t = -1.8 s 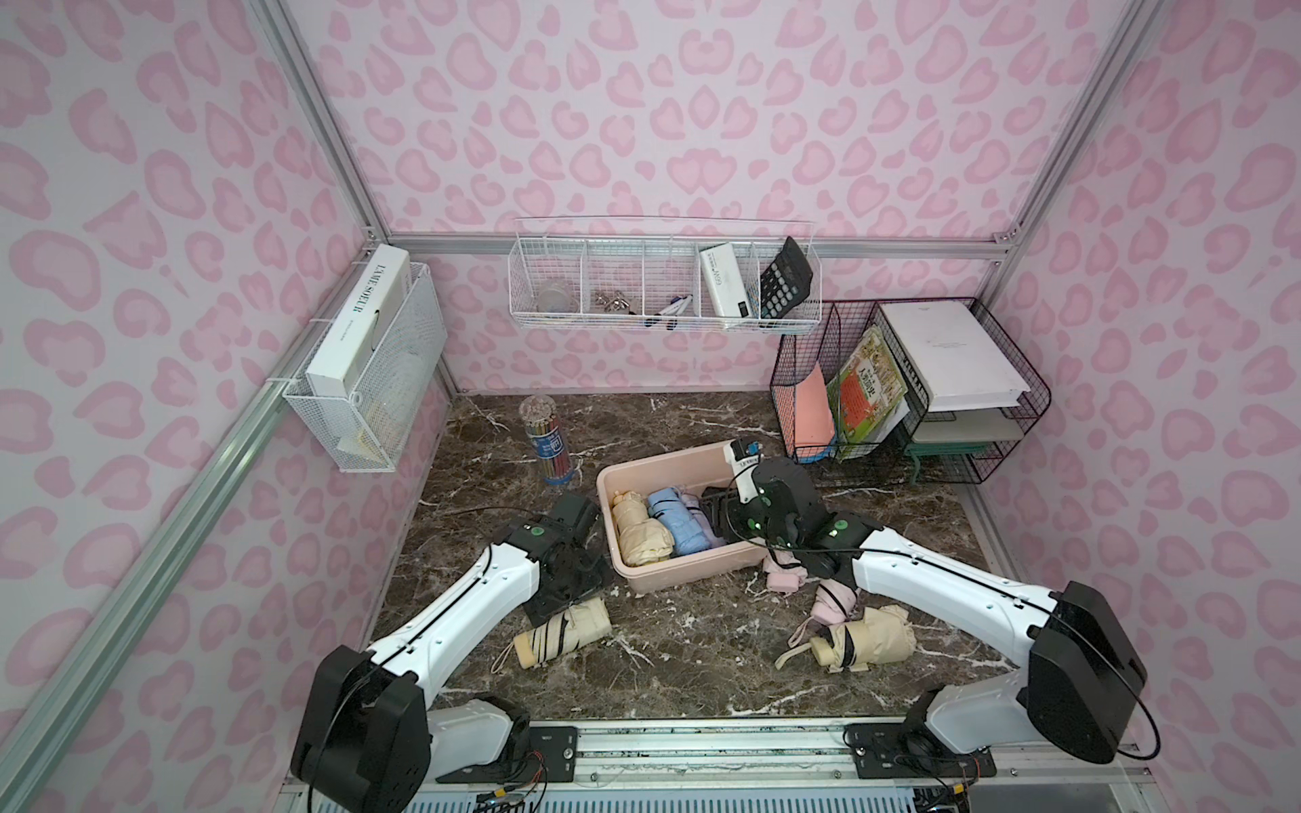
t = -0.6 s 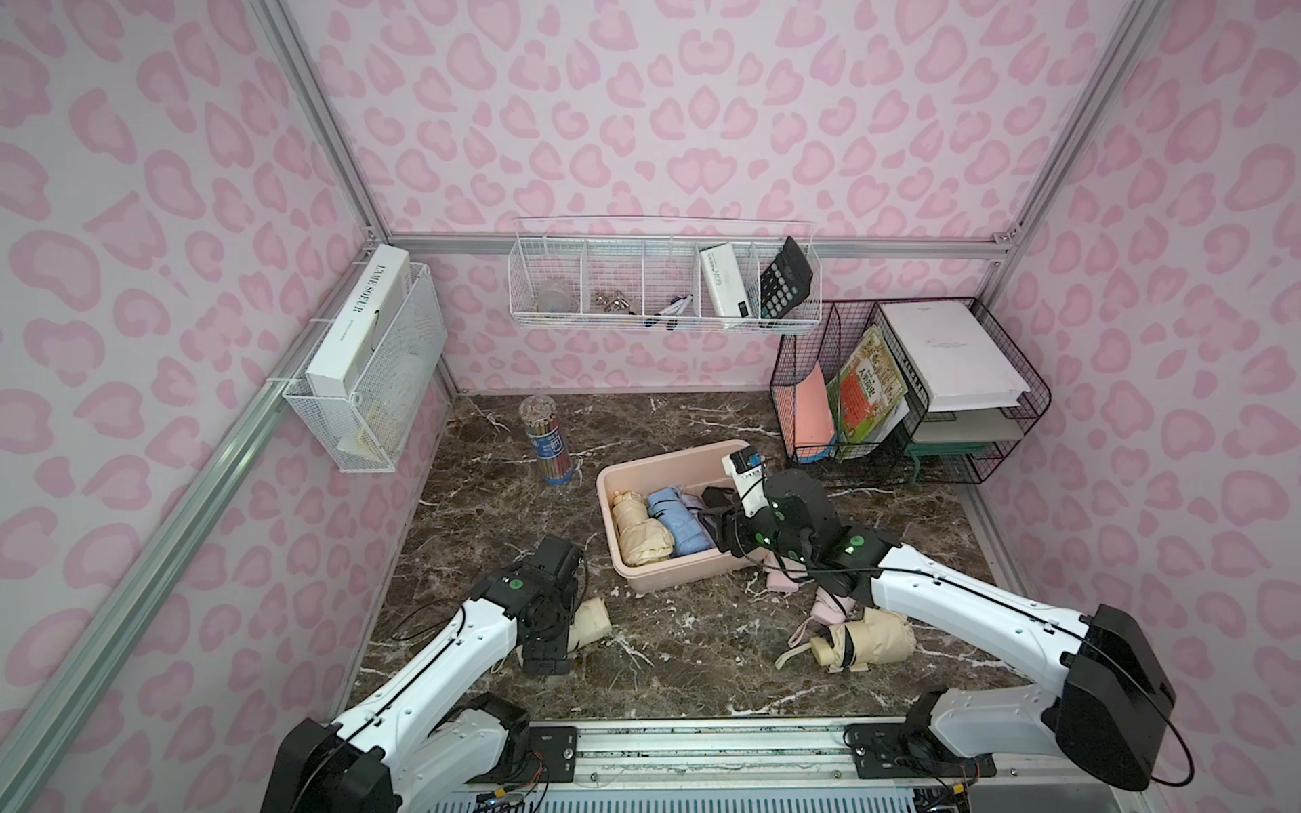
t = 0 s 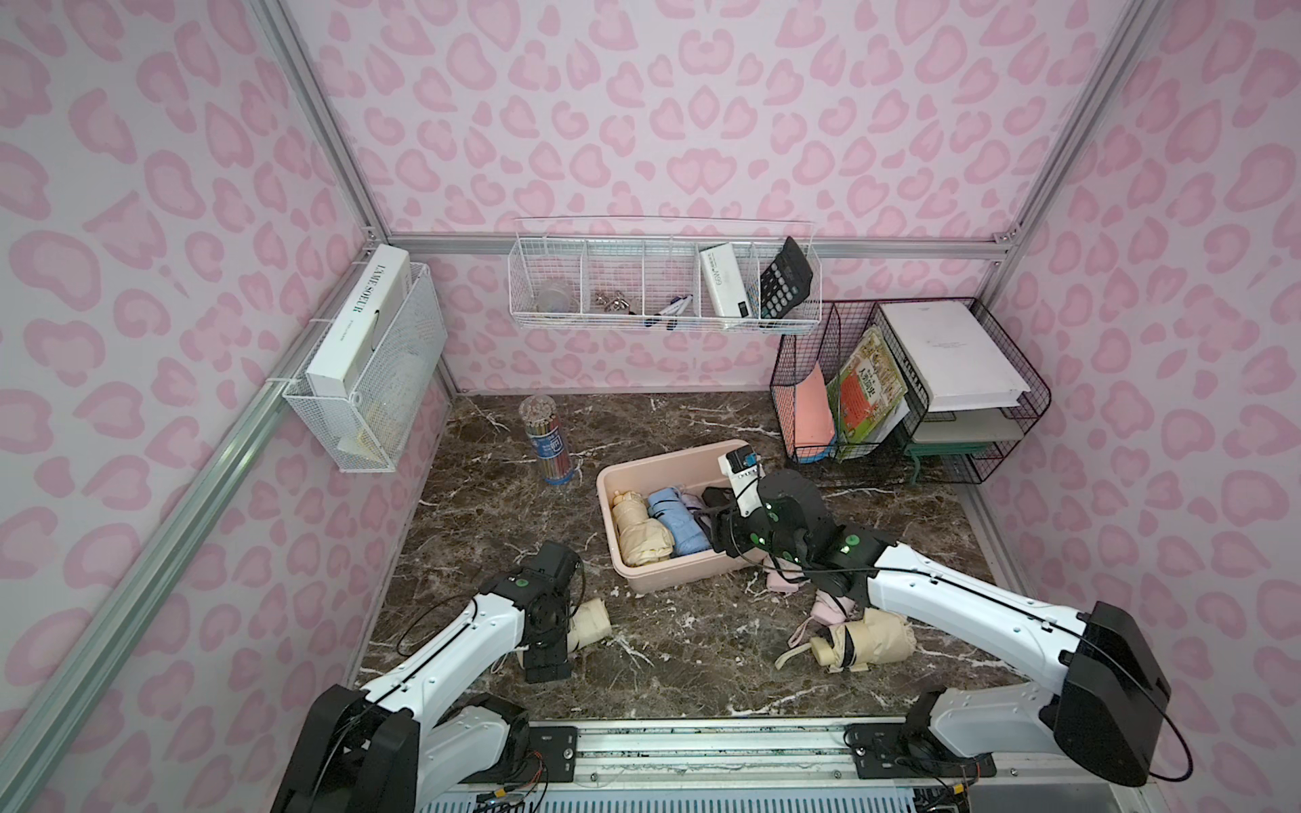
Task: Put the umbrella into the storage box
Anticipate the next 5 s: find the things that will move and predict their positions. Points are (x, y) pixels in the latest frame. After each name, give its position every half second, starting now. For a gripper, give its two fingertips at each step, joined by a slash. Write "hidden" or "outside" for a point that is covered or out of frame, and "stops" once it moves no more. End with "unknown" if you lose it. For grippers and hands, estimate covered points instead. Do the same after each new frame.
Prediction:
beige folded umbrella with black stripes: (563, 632) (564, 640) (565, 644) (563, 640) (555, 613) (563, 563) (571, 533) (580, 523) (619, 501) (684, 494) (714, 501)
robot's left gripper: (559, 674)/(559, 621) (559, 677)/(560, 641) (559, 668)/(560, 641) (558, 662)/(560, 635) (533, 631)/(543, 604) (537, 560)/(555, 537) (565, 530)/(584, 509) (571, 525)/(590, 504) (566, 521)/(605, 478) (556, 521)/(594, 484) (583, 526)/(618, 498)
robot's right gripper: (695, 515)/(725, 501) (701, 502)/(733, 490) (707, 508)/(738, 496) (704, 508)/(736, 496) (692, 509)/(722, 496) (635, 542)/(657, 516) (599, 550)/(619, 523) (590, 545)/(601, 531) (617, 525)/(621, 522) (688, 505)/(695, 503) (712, 519)/(719, 517)

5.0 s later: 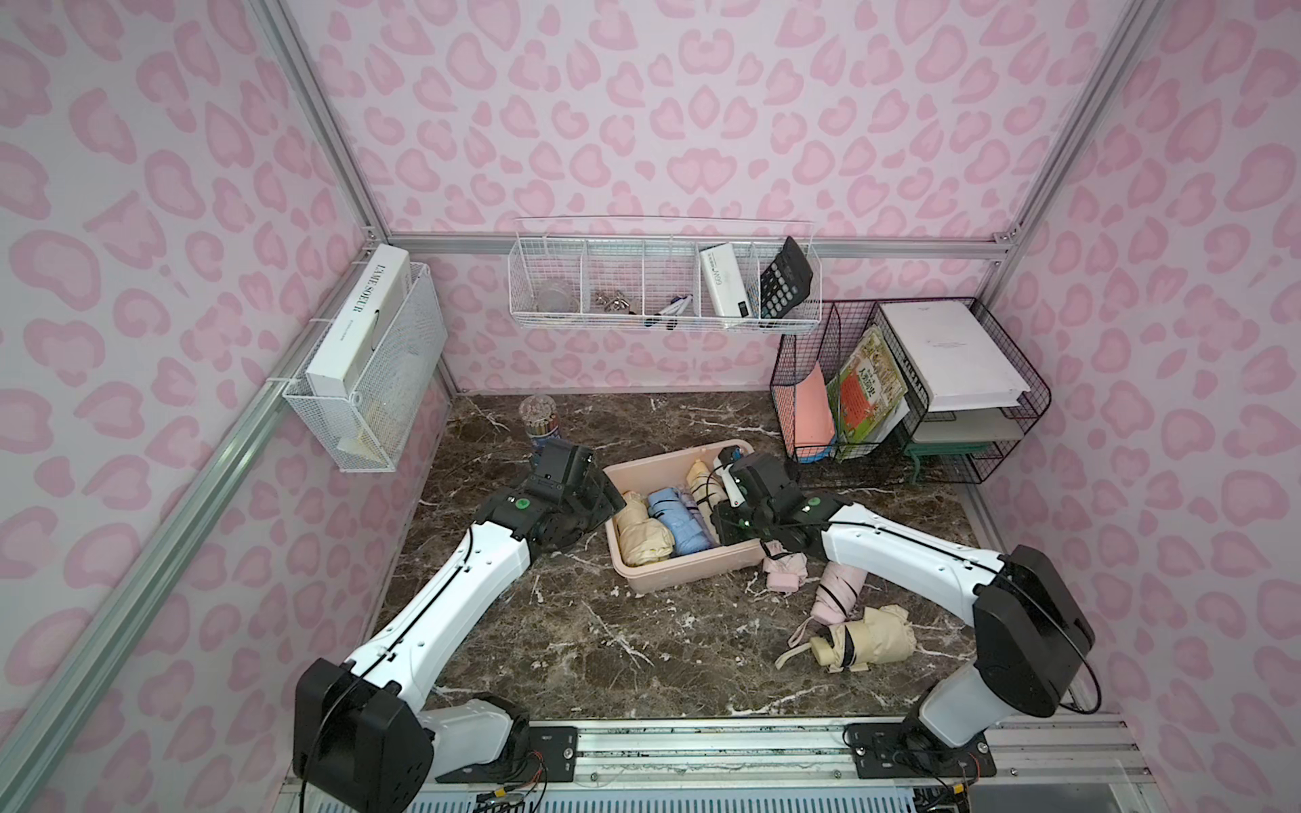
beige folded umbrella with black stripes: (713, 500) (716, 508) (716, 508) (685, 508) stops
pale pink ruffled folded umbrella: (783, 549) (783, 549) (783, 549) (783, 549) (783, 549) (783, 549) (784, 547) (794, 529) (801, 498) (743, 495) (707, 526)
pink plastic storage box: (687, 516) (687, 516) (687, 516) (665, 516) (653, 516) stops
robot's left gripper: (582, 525)/(618, 496) (593, 540)/(625, 518) (602, 537)/(620, 527) (581, 539)/(589, 536) (552, 533)/(588, 518) (552, 514)/(590, 494) (549, 502)/(585, 482) (544, 497)/(581, 477) (567, 499)/(604, 480) (635, 489)/(670, 483) (669, 484)/(690, 495)
robot's right gripper: (712, 518)/(719, 516) (700, 519)/(730, 511) (717, 484)/(751, 476) (770, 475)/(807, 476) (771, 525)/(816, 529) (762, 549)/(803, 550) (763, 550)/(790, 552) (778, 544)/(793, 546) (785, 503)/(800, 500) (729, 510)/(737, 497) (698, 548)/(698, 534)

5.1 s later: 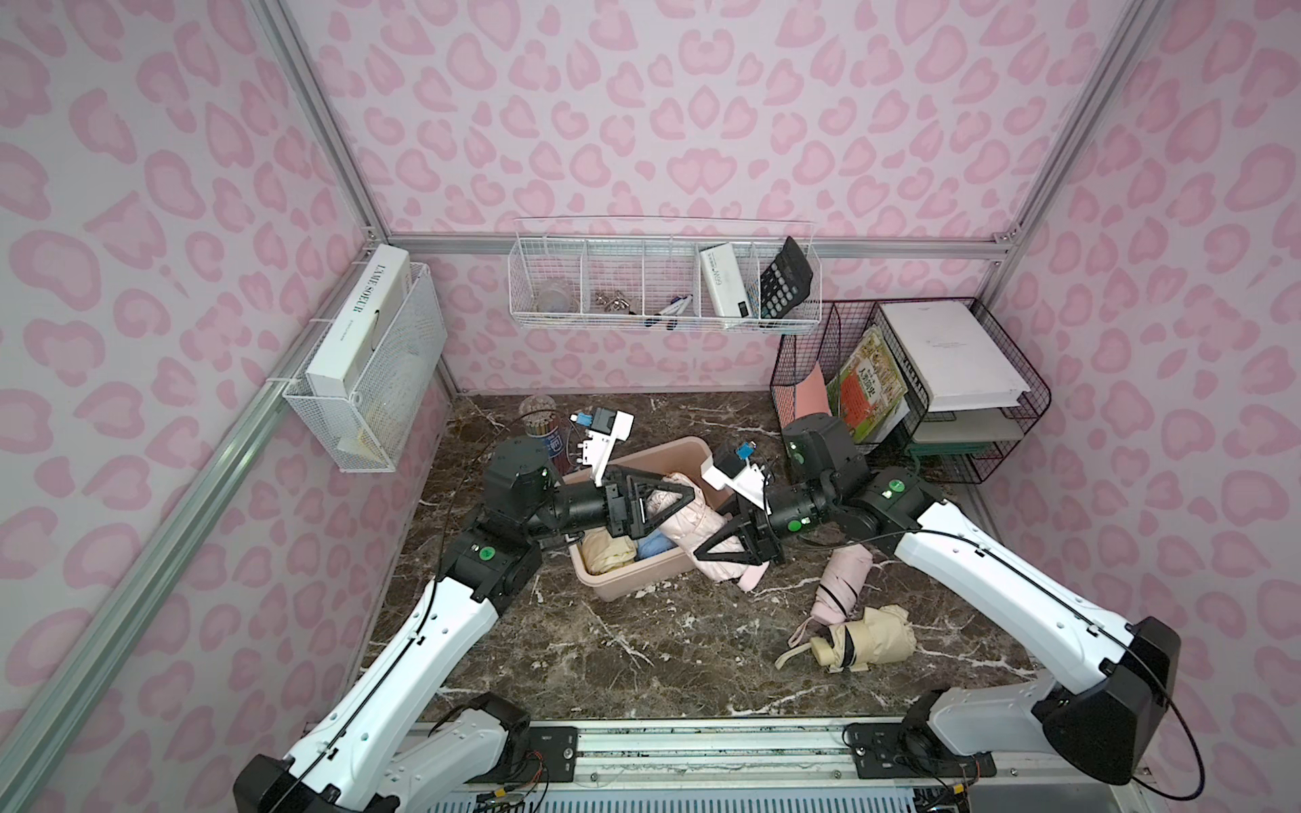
pale pink ruffled folded umbrella: (703, 530) (701, 520) (703, 518) (697, 494) (688, 447) (698, 425) (698, 423) (691, 429) (708, 427) (698, 446) (682, 467)
robot's left gripper: (672, 482)/(692, 495) (677, 495)/(693, 512) (685, 501)/(689, 505) (678, 479)/(683, 482) (662, 441)/(669, 443) (680, 424)/(688, 429) (679, 426)/(687, 433) (669, 430)/(689, 446) (630, 450)/(679, 500) (543, 498)/(601, 504) (525, 557)/(581, 537)
robot's right gripper: (697, 553)/(696, 539) (692, 544)/(691, 531) (693, 548)/(691, 537) (700, 514)/(711, 485) (735, 429)/(746, 456) (713, 414)/(705, 459) (698, 397)/(687, 431) (691, 406)/(685, 422) (712, 409)/(714, 424) (687, 442)/(702, 443) (667, 470)/(682, 463)

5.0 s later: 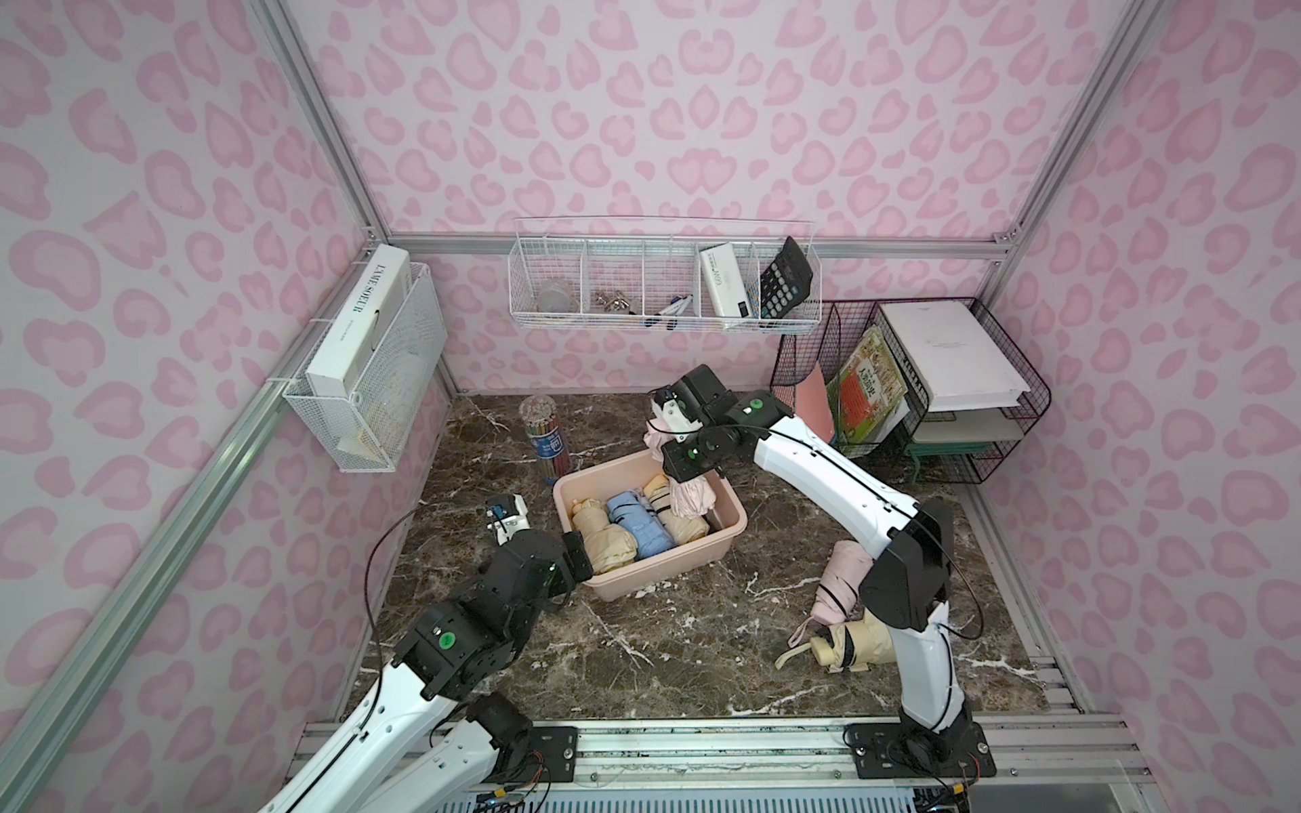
pale pink ruffled folded umbrella: (681, 465) (694, 490) stops
robot's right gripper: (667, 468)/(681, 461) (678, 490)/(704, 474) (691, 500)/(706, 490) (701, 517)/(709, 513) (686, 481)/(711, 470) (774, 503)/(809, 506) (830, 548)/(875, 568) (824, 563)/(868, 585) (829, 567)/(861, 583) (832, 567)/(853, 578) (829, 543)/(848, 554)

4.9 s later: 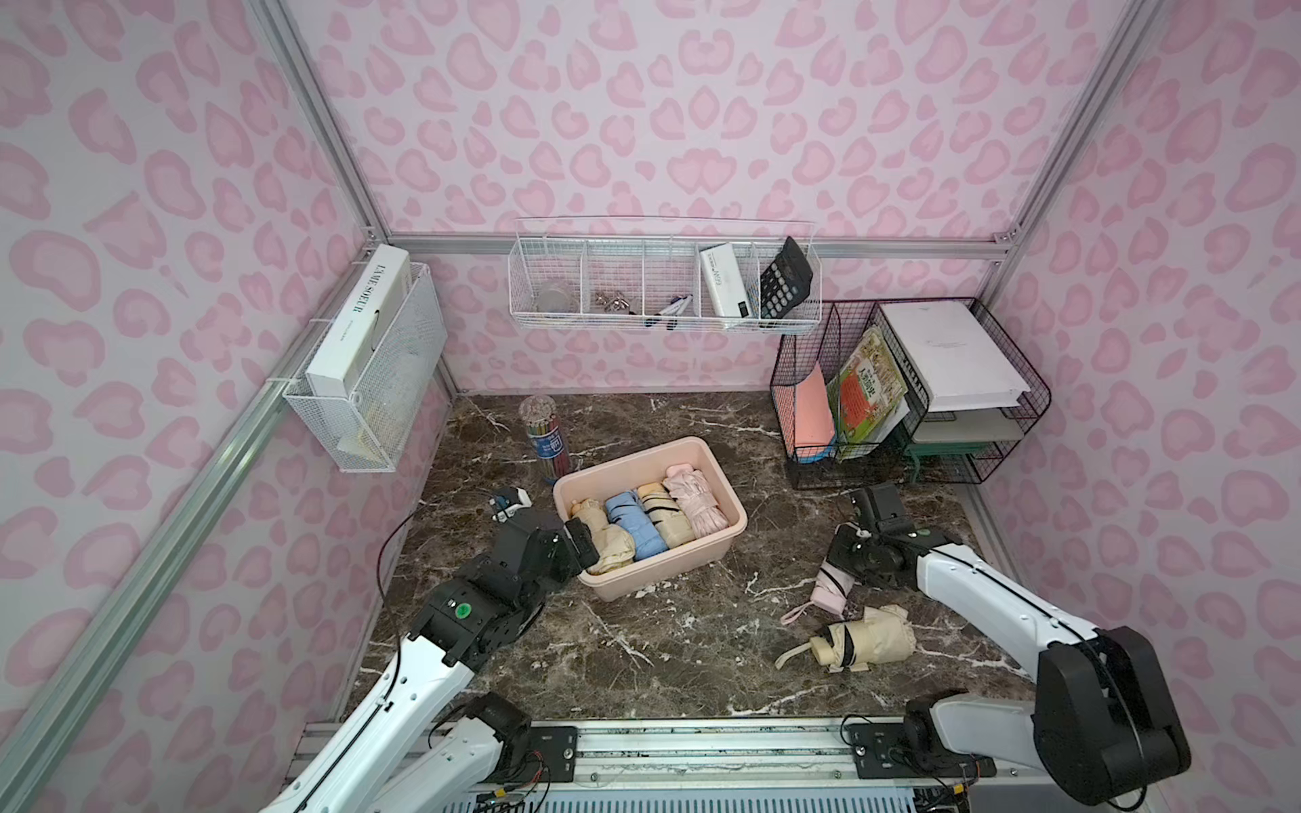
pink folded umbrella with black band: (840, 571) (837, 533) (828, 506) (817, 500) (813, 497) (811, 493) (806, 499) (787, 525) (770, 547) (768, 555) (766, 559)
robot's left gripper: (537, 555)/(587, 529) (577, 511)/(628, 501) (688, 500)/(736, 512) (764, 501)/(805, 510) (789, 513)/(814, 516) (797, 512)/(808, 512) (793, 514)/(804, 515) (764, 534)/(775, 539) (746, 547)/(757, 552) stops
robot's right gripper: (829, 552)/(849, 563) (829, 513)/(846, 525) (822, 486)/(837, 500) (810, 478)/(822, 493) (804, 473)/(815, 488) (803, 471)/(814, 486) (811, 455)/(840, 480) (809, 457)/(849, 440) (783, 574)/(792, 513) (776, 585)/(776, 527) (767, 570)/(766, 534)

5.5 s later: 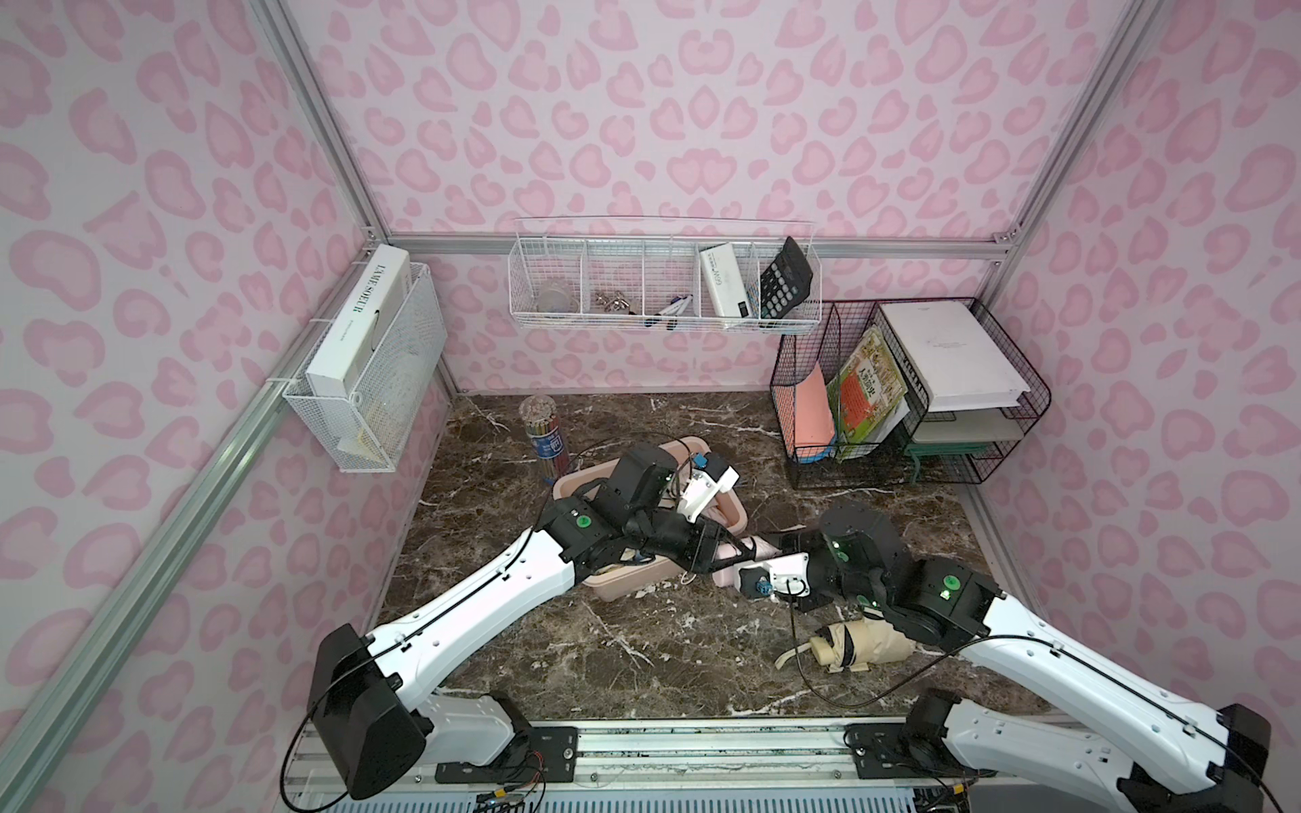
pink folded umbrella with black band: (760, 559) (760, 561) (716, 518) (681, 472) (685, 485) (689, 494) stops
robot's left gripper: (739, 551)/(750, 557) (673, 526)/(713, 541) (571, 506)/(622, 500) (540, 519)/(591, 505) (533, 528)/(584, 511) (527, 537)/(578, 517) (526, 540)/(577, 520) (529, 537)/(580, 518) (539, 530)/(588, 511) stops
robot's right gripper: (761, 567)/(760, 539) (756, 571)/(757, 545) (710, 540)/(719, 516) (665, 499)/(681, 483) (665, 490)/(684, 479) (683, 497)/(703, 487) (676, 495)/(713, 478) (711, 493)/(752, 481) (818, 554)/(870, 567) (853, 597)/(903, 637) (859, 608)/(895, 654)

